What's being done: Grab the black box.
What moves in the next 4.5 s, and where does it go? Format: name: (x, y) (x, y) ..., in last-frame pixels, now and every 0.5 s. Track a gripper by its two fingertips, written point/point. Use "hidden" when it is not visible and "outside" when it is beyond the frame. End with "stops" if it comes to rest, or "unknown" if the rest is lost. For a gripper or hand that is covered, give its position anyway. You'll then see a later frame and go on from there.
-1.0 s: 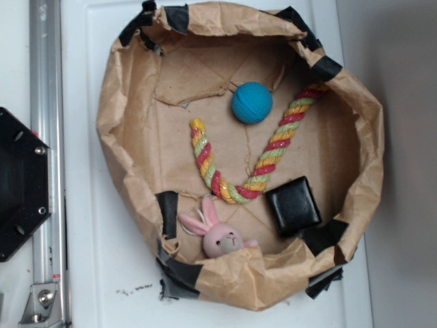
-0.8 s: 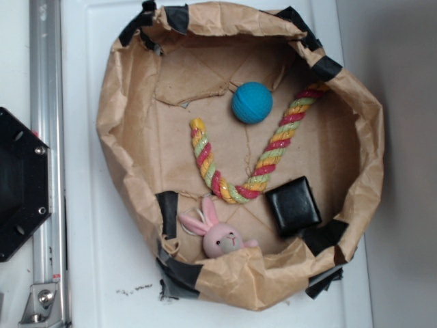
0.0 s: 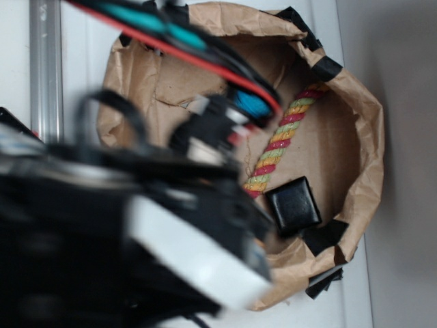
black box: (293, 206) (293, 206) (293, 206) hidden hidden hidden hidden hidden (231, 176) (229, 150)
robot gripper: (201, 171)/(171, 253) (247, 139)/(213, 213) (246, 130)/(212, 202) (270, 143)/(239, 212) (299, 167)/(272, 231) (304, 178)/(279, 237) (304, 179)/(282, 232) (293, 176)/(276, 221) (240, 152)/(221, 200) (239, 126)/(218, 175)

